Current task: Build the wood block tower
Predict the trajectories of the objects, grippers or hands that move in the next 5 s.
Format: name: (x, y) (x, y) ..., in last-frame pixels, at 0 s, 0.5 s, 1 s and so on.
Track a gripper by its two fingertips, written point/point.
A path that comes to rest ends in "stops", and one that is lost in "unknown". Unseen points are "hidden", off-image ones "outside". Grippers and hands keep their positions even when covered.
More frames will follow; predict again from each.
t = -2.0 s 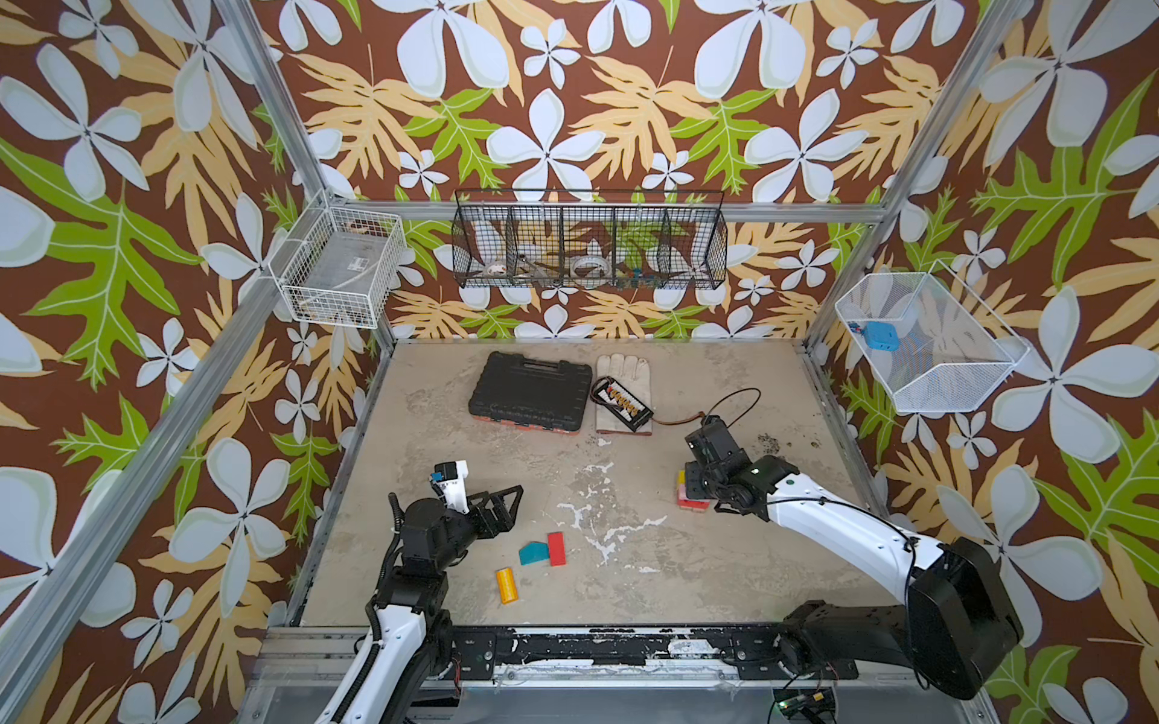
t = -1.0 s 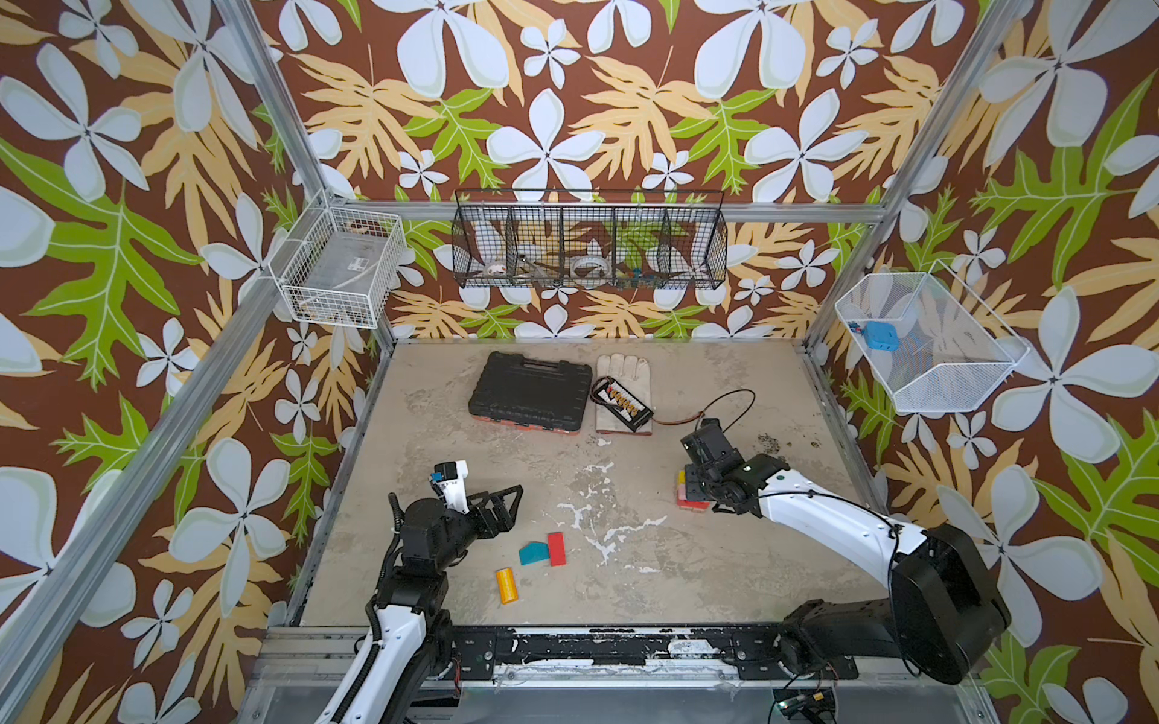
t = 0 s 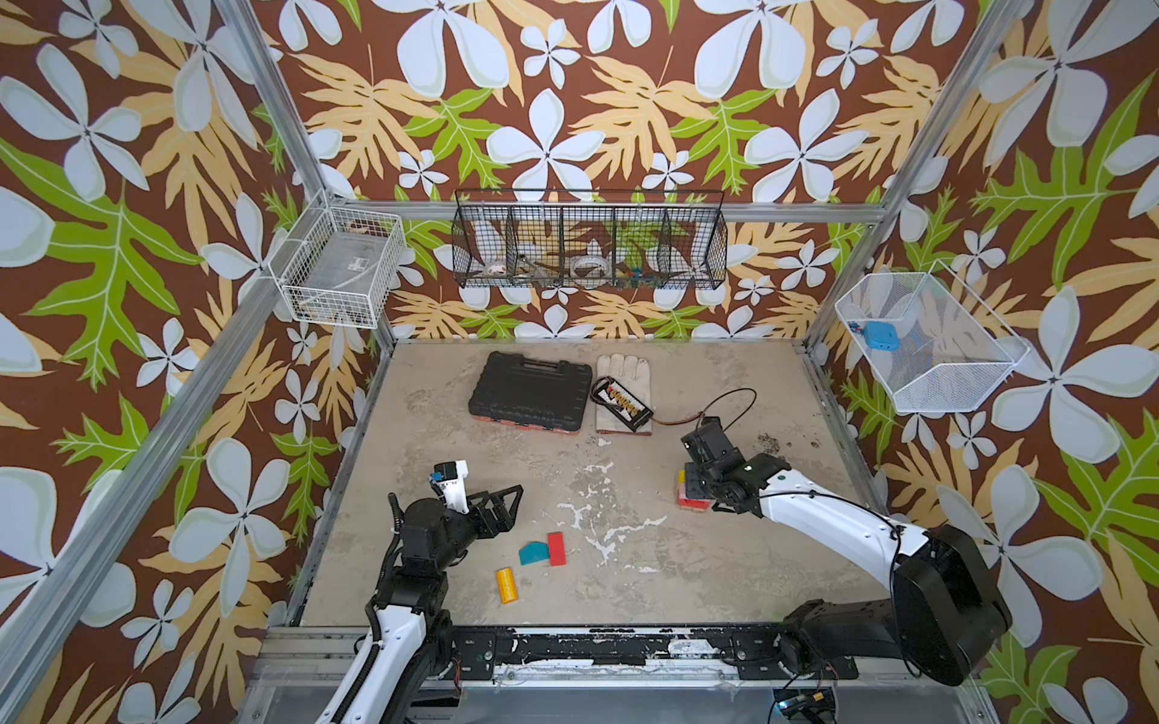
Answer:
robot's left gripper: (489, 493)/(521, 488) (489, 493)/(521, 488) (489, 493)/(521, 488) (489, 493)/(521, 488) (489, 493)/(521, 488) (489, 492)/(521, 487) (484, 489)/(512, 481) (474, 515)/(506, 495) (505, 534)/(546, 517) (536, 549)/(579, 538) (548, 550)/(583, 541)
robot's right gripper: (697, 477)/(709, 477) (694, 476)/(710, 476) (697, 476)/(722, 477) (693, 479)/(714, 480) (693, 479)/(712, 480) (689, 472)/(718, 473) (645, 520)/(672, 514) (655, 511)/(683, 505) (695, 499)/(737, 500) (715, 506)/(762, 517) (710, 517)/(755, 528)

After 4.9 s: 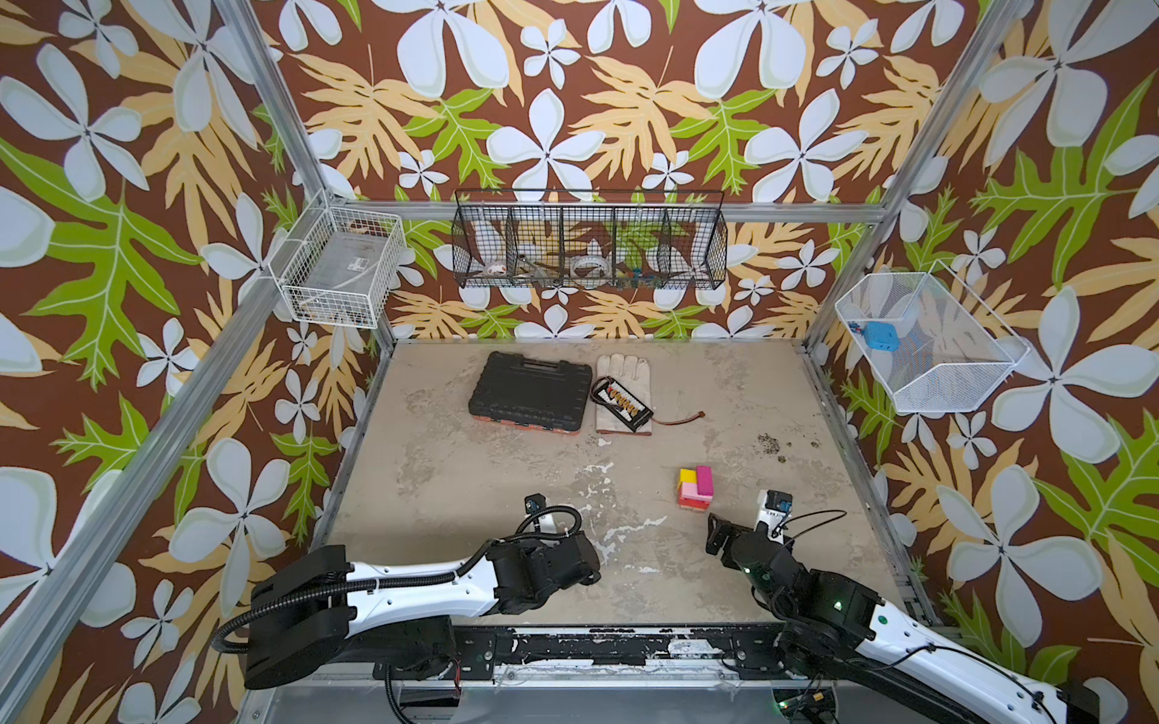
robot's left gripper: (547, 550)/(585, 541) (548, 551)/(578, 542) (549, 552)/(572, 545) (553, 547)/(565, 544) (565, 534)/(580, 530) (593, 500)/(609, 497) (651, 480)/(666, 480) (670, 467)/(685, 468) (677, 471)/(692, 472) stops

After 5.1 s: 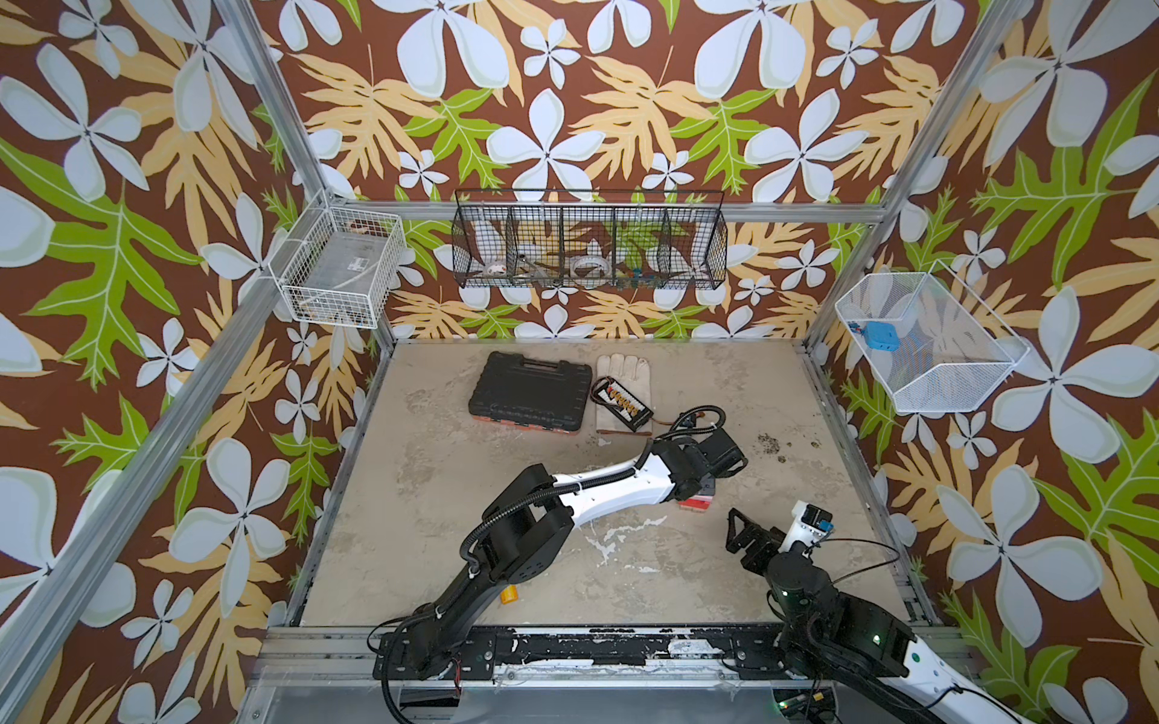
robot's left gripper: (683, 473)/(698, 475) (681, 473)/(702, 474) (682, 473)/(700, 474) (684, 473)/(700, 475) (684, 474)/(701, 475) (670, 459)/(700, 461) (499, 470)/(549, 457) (421, 499)/(465, 470) (412, 511)/(452, 480) stops
robot's right gripper: (730, 512)/(768, 529) (730, 512)/(768, 529) (730, 512)/(768, 529) (730, 512)/(768, 529) (730, 512)/(768, 529) (729, 512)/(768, 529) (715, 516)/(755, 529) (611, 571)/(648, 548) (525, 609)/(559, 574) (500, 608)/(530, 578) (501, 585)/(521, 567)

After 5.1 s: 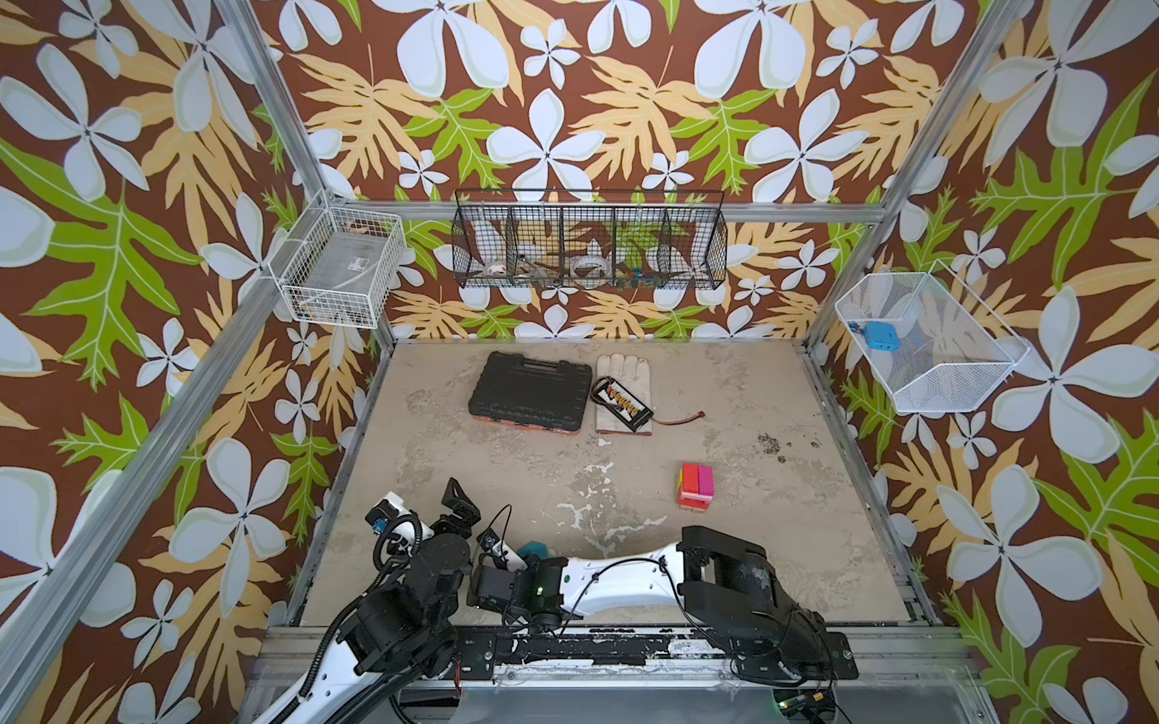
orange cylinder block: hidden hidden (572, 532) (641, 467) hidden (665, 486) (691, 476) stops
robot's right gripper: (502, 584)/(520, 569) (515, 583)/(522, 576) (571, 537)/(580, 530) (635, 479)/(642, 470) (628, 521)/(627, 510) (672, 493)/(670, 483) (693, 476)/(692, 467) (697, 477)/(697, 468) (697, 478)/(697, 469) (698, 482)/(697, 468) (695, 481)/(694, 455)

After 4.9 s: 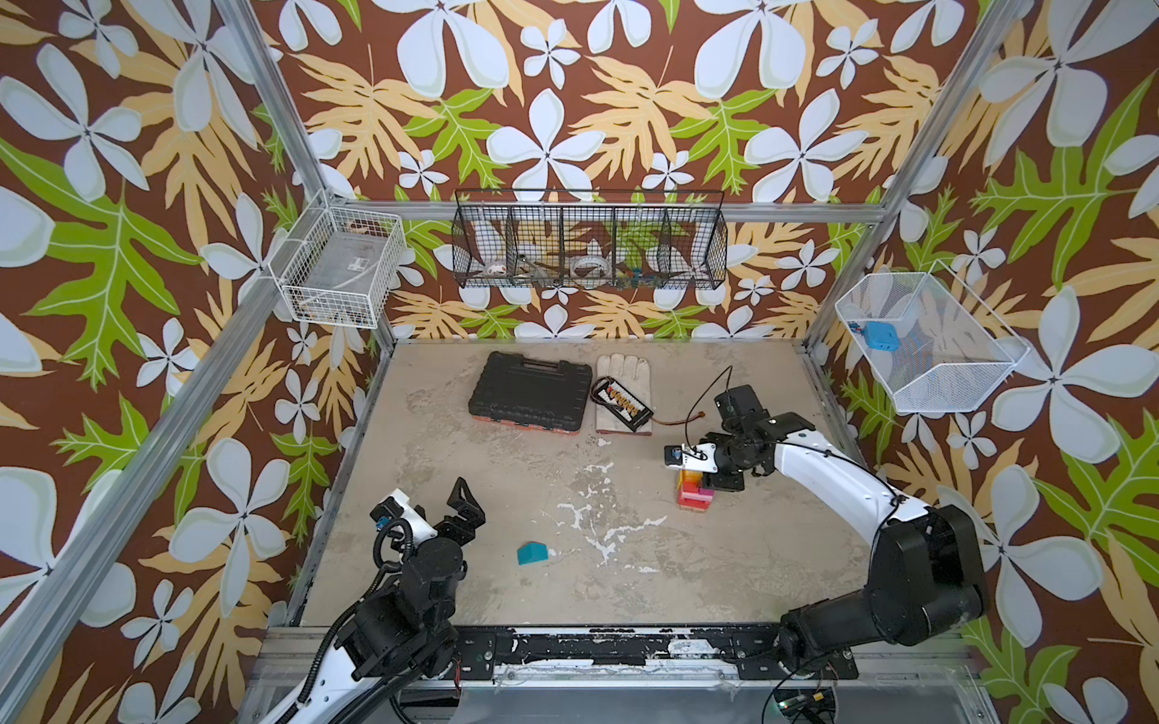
teal roof-shaped block: (532, 552) (532, 552) (532, 552) (532, 552) (532, 552) (532, 552) (534, 542) (538, 525) (608, 456) (668, 438) (690, 458)
robot's right gripper: (698, 486)/(697, 462) (639, 478)/(635, 449) (603, 529)/(592, 489) (573, 535)/(566, 500) (540, 558)/(532, 525) (533, 565)/(527, 540) (533, 560)/(530, 552) (540, 533)/(537, 522) (628, 445)/(628, 435) (672, 434)/(672, 424) (695, 469)/(694, 458)

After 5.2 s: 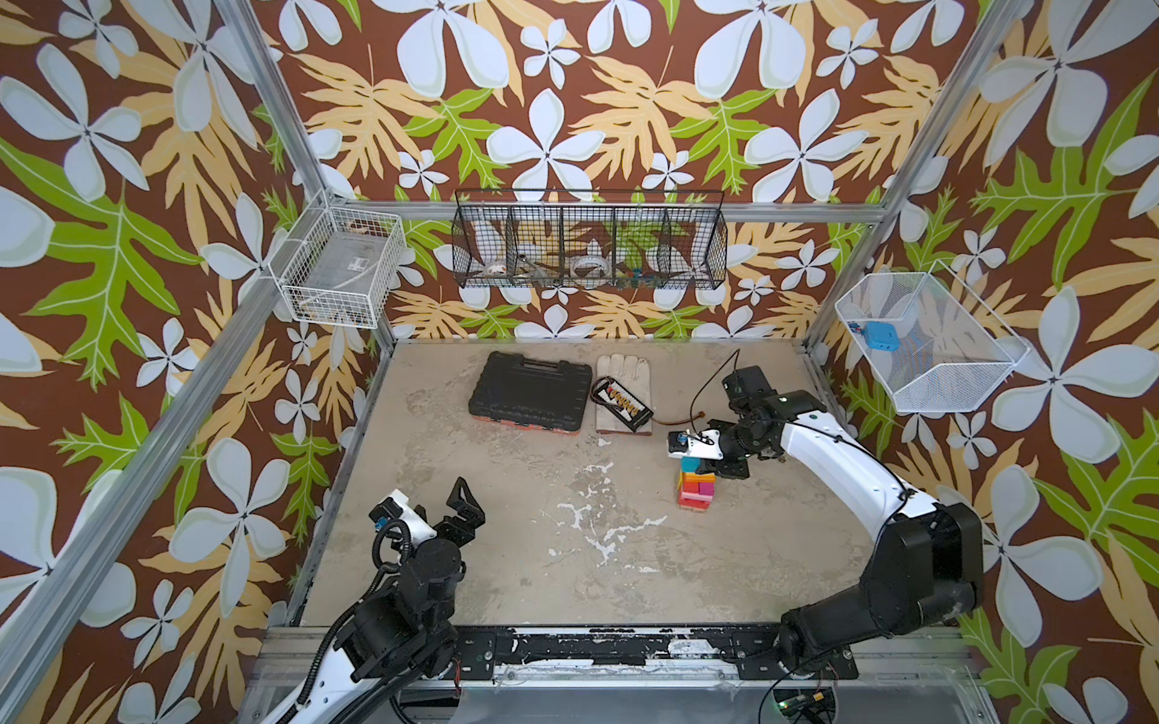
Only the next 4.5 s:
robot's left gripper: (423, 507)/(463, 481) (423, 507)/(463, 481) (423, 507)/(463, 481) (423, 507)/(463, 481) (423, 507)/(463, 481) (423, 507)/(463, 481) (423, 507)/(463, 481) (424, 497)/(469, 477) (396, 476)/(446, 452) (420, 460)/(468, 448)
robot's right gripper: (697, 471)/(696, 461) (704, 475)/(702, 465) (701, 475)/(699, 465) (700, 476)/(699, 466) (701, 480)/(700, 464) (702, 483)/(699, 460) (699, 448)/(702, 409) (743, 411)/(792, 402) (768, 452)/(815, 467) (745, 439)/(792, 445)

